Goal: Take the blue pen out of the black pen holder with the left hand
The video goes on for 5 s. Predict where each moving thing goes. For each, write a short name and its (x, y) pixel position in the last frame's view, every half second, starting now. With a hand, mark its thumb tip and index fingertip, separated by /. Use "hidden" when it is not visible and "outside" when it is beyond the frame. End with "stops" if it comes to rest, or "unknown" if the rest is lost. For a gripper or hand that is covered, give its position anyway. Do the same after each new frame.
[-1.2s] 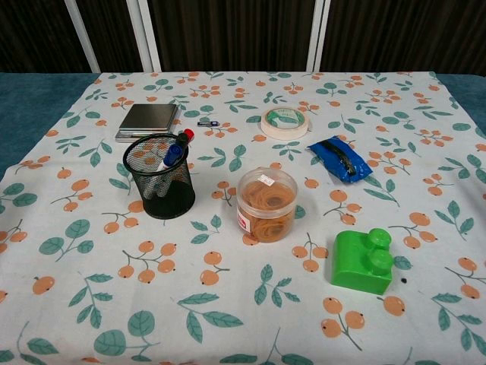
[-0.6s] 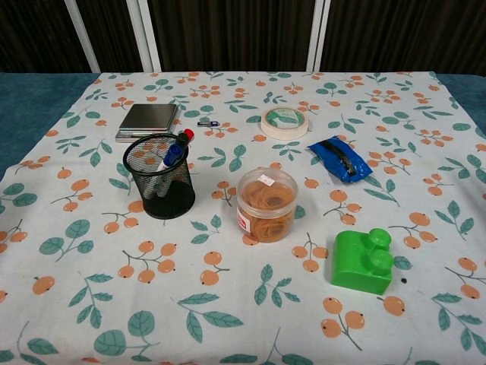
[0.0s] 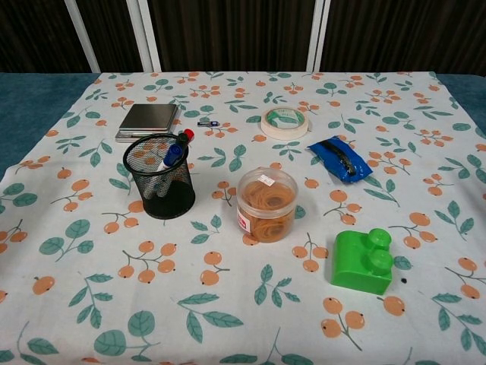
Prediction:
blue-capped white marker pen: (163, 171) (163, 171) (163, 171) (163, 171) (163, 171) (162, 171) (160, 172) (158, 173) (157, 173) (155, 173) (142, 144)
robot hand with orange thumb: outside outside (108, 144)/(131, 107) (134, 162)/(152, 134) (147, 167)/(163, 142) (159, 170)/(174, 146) (162, 170)/(173, 150) (160, 166)/(167, 150) (158, 165)/(164, 150) (156, 167)/(162, 152) (138, 135)/(144, 119)

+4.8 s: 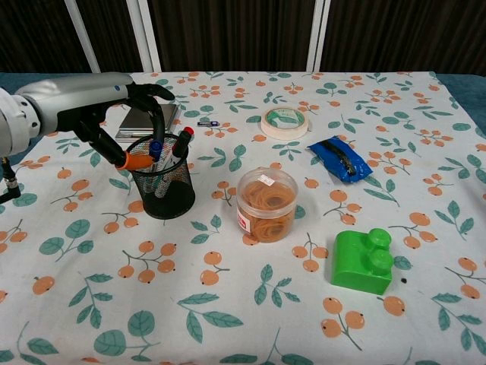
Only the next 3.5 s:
blue-capped white marker pen: (153, 166) (125, 110) (45, 63) (65, 116) (119, 135) (119, 178) (123, 202) (123, 202)
robot hand with orange thumb: (153, 160)/(158, 144) (116, 98)/(124, 82) (27, 49)/(35, 30) (54, 104)/(59, 90) (110, 125)/(116, 112) (76, 135)/(108, 98) (8, 114)/(59, 53) outside

